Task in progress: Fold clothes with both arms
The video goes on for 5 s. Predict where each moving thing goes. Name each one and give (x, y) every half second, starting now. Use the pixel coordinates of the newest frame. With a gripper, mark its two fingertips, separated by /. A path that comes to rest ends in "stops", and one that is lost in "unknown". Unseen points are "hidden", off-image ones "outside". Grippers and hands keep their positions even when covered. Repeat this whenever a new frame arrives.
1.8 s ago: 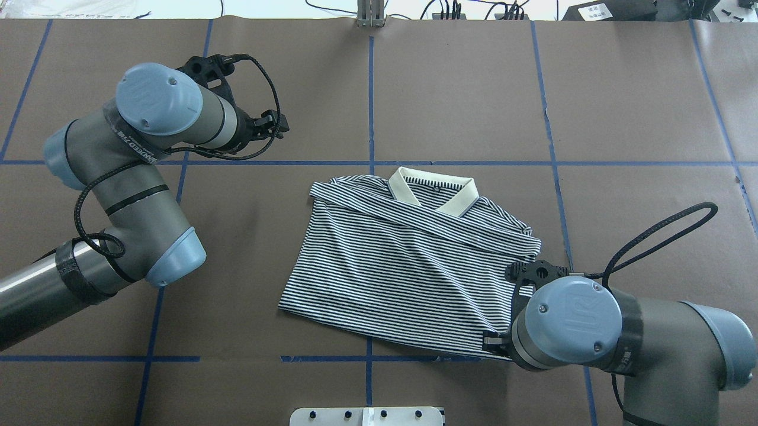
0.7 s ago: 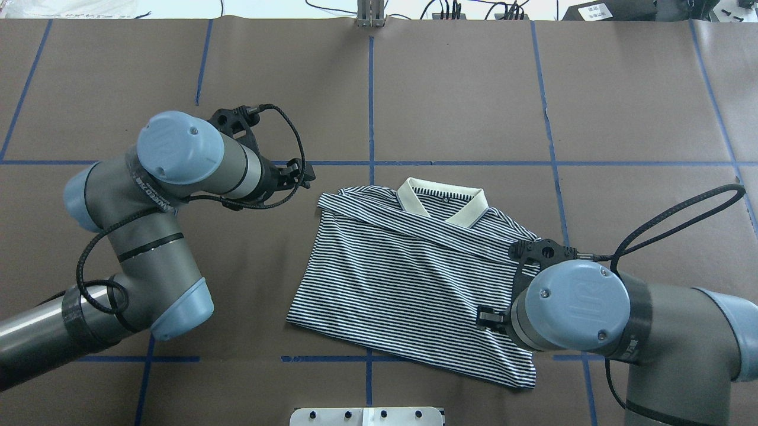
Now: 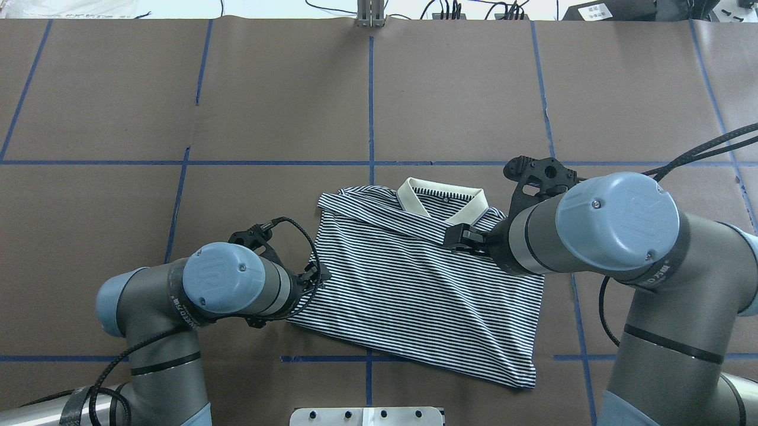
striped polo shirt: (423, 282) (423, 282) (423, 282) (423, 282) (423, 282) (417, 278) (408, 273) (389, 254) (372, 232) (362, 213) (357, 206)
robot's left gripper: (283, 309)/(321, 283) (283, 317)/(318, 291) (281, 316)/(311, 295) (287, 320)/(309, 304) (300, 316)/(300, 315) (294, 307)/(295, 307) (271, 257)/(272, 257) (271, 184)/(271, 184) (284, 136)/(284, 136) (298, 106)/(298, 106) (302, 96)/(303, 96)

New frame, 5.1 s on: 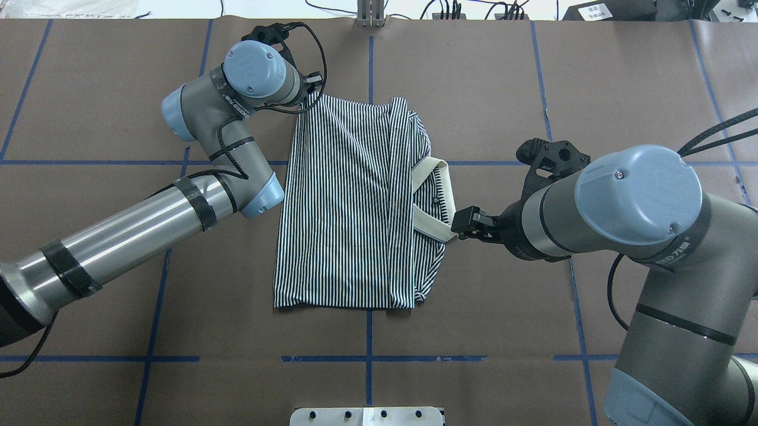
robot's left gripper: (302, 94)/(302, 94) (275, 76)/(302, 70) (261, 90)/(300, 82) (254, 109)/(299, 100) (242, 120)/(289, 111) (213, 141)/(260, 132) (191, 158)/(238, 149) stops
robot's right gripper: (463, 234)/(515, 250) (463, 235)/(515, 251) (453, 250)/(505, 263) (421, 249)/(471, 259) (392, 253)/(439, 260) (379, 275)/(426, 276) (381, 285)/(427, 282) (382, 287)/(427, 281) (386, 287)/(431, 280) (393, 286)/(437, 279) (402, 283)/(446, 276)

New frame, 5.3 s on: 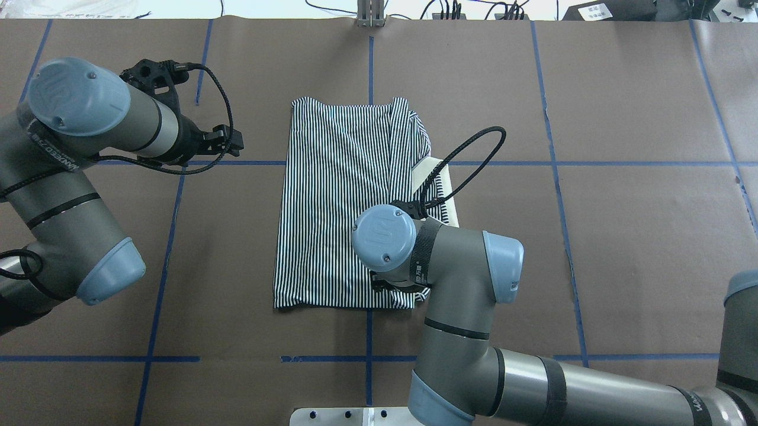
robot's right gripper: (398, 286)/(443, 278) (386, 297)/(430, 288) (390, 298)/(433, 289) (395, 293)/(438, 283) (404, 288)/(447, 279) (422, 289)/(466, 279) (443, 284)/(487, 274) (428, 261)/(473, 252) (391, 232)/(433, 223) (391, 236)/(433, 226) (403, 244)/(445, 234)

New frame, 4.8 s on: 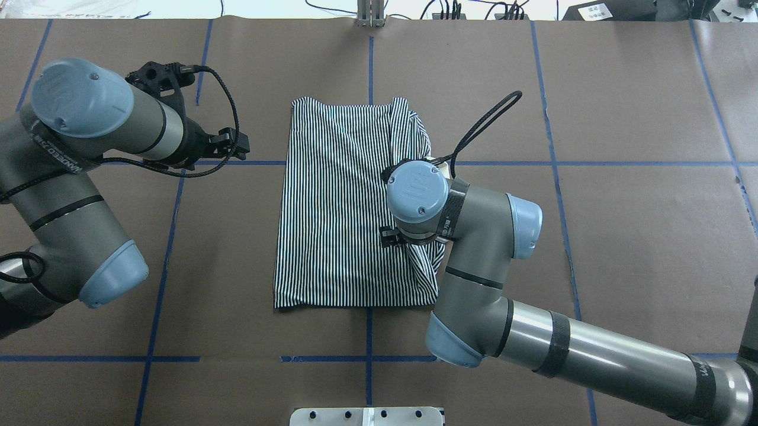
striped polo shirt: (359, 206) (359, 206) (359, 206) (365, 207) (374, 209) (379, 209) stops
robot's right gripper: (400, 242)/(441, 232) (407, 246)/(449, 236) (412, 244)/(454, 234) (422, 241)/(464, 231) (444, 234)/(486, 224) (458, 224)/(500, 213) (481, 207)/(524, 195) (463, 181)/(506, 169) (412, 160)/(454, 149) (397, 165)/(437, 154) (410, 182)/(449, 170)

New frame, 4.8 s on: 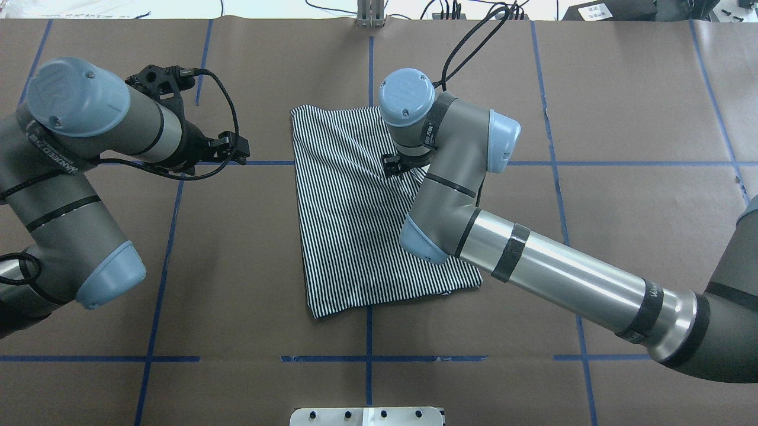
striped polo shirt: (381, 209) (383, 209) (384, 209) (385, 209) (386, 209) (398, 203) (404, 200) stops
robot's right gripper: (403, 175)/(443, 163) (416, 186)/(454, 174) (421, 180)/(460, 169) (425, 176)/(465, 164) (442, 170)/(481, 158) (470, 155)/(510, 140) (448, 138)/(490, 123) (419, 119)/(458, 105) (420, 116)/(456, 101) (422, 118)/(459, 103) (427, 116)/(463, 102)

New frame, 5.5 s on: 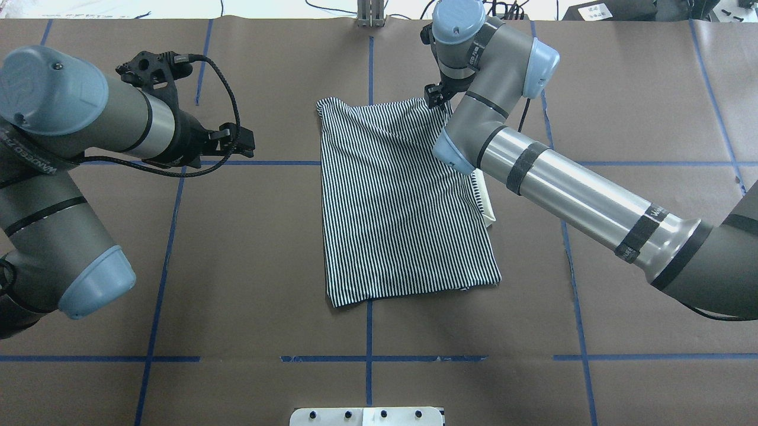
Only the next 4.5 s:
robot's left gripper: (202, 161)/(250, 151) (204, 160)/(252, 150) (230, 199)/(275, 180) (290, 272)/(330, 245) (315, 263)/(349, 238) (322, 288)/(355, 265) (324, 295)/(356, 273) (325, 291)/(352, 272) (335, 284)/(342, 279) (335, 283)/(336, 283)
robot's right gripper: (444, 106)/(481, 90) (474, 86)/(511, 69) (458, 85)/(497, 75) (472, 117)/(514, 116) (466, 124)/(509, 128) (466, 125)/(509, 129) stops

